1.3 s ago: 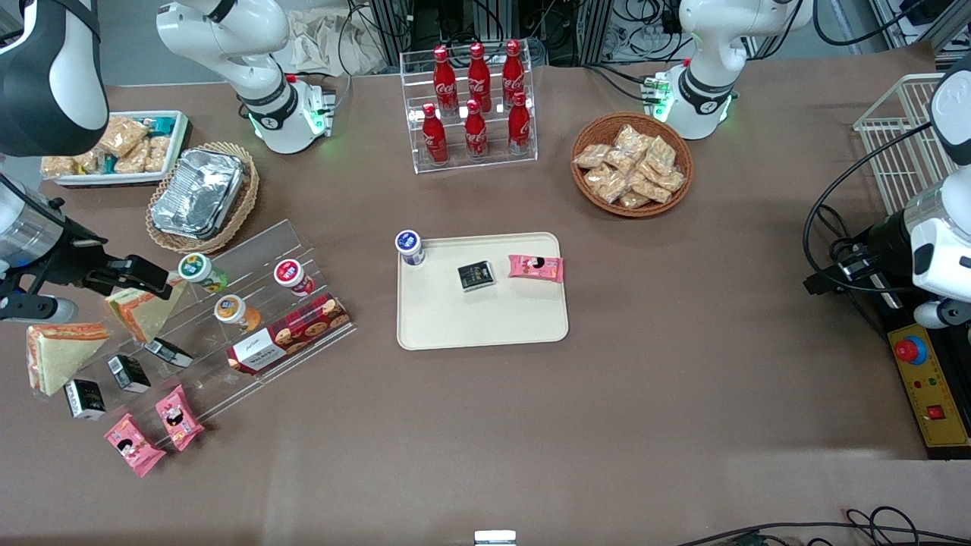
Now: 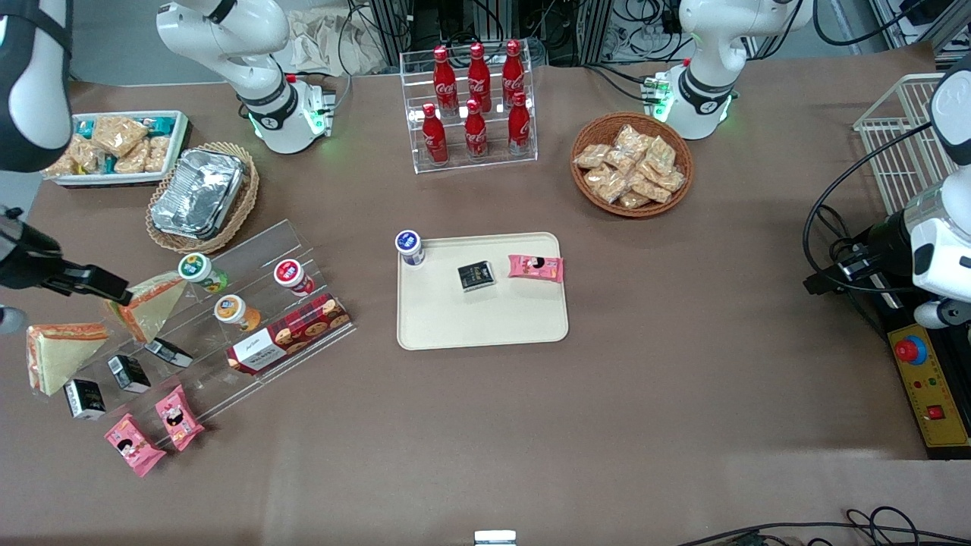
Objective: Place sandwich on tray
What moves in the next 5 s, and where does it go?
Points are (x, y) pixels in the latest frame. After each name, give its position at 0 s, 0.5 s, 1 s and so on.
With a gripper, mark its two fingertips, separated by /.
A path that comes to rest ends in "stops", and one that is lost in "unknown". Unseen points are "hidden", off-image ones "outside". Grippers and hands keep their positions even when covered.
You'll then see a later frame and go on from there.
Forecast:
triangular wrapped sandwich: (62, 353) (62, 353) (62, 353) (62, 353) (63, 353) (64, 352) (65, 351) (58, 327) (65, 302) (148, 293) (279, 308)
gripper: (76, 291)/(128, 300) (22, 286)/(68, 306) outside/(20, 329) outside/(25, 350) (30, 331)/(58, 357) (47, 335)/(72, 360) (60, 342)/(72, 352) (58, 321)/(68, 328) (42, 287)/(50, 291) (140, 286)/(147, 294) (275, 302)/(281, 311)

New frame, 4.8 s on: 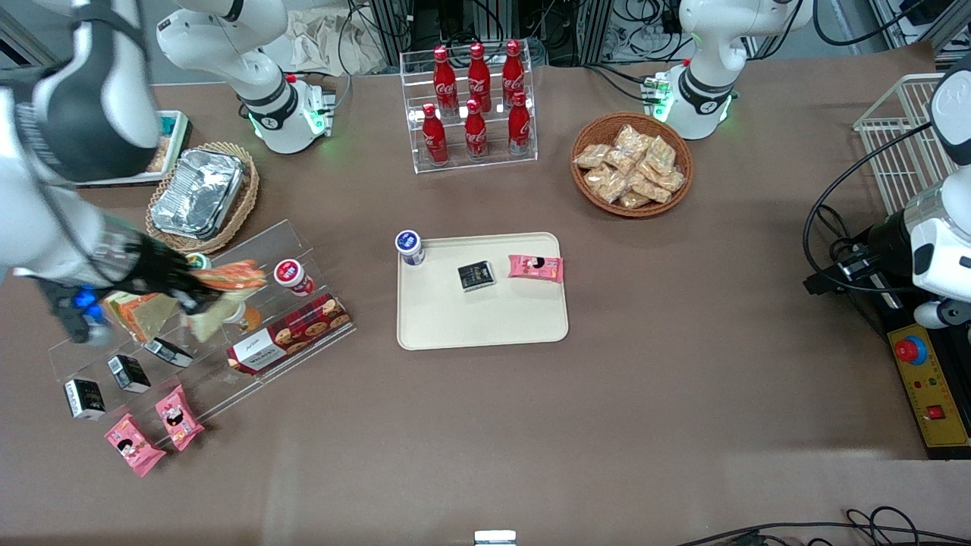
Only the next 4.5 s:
triangular wrapped sandwich: (221, 293) (351, 327) (421, 330) (457, 326) (467, 325) stops
gripper: (216, 288)/(223, 297) (348, 320)/(353, 330) (426, 325)/(429, 335) (464, 322)/(465, 331) (473, 319)/(475, 328) (480, 319)/(481, 342) (481, 305)/(488, 343) (454, 281)/(474, 320) (332, 258)/(374, 283) (244, 257)/(298, 261)

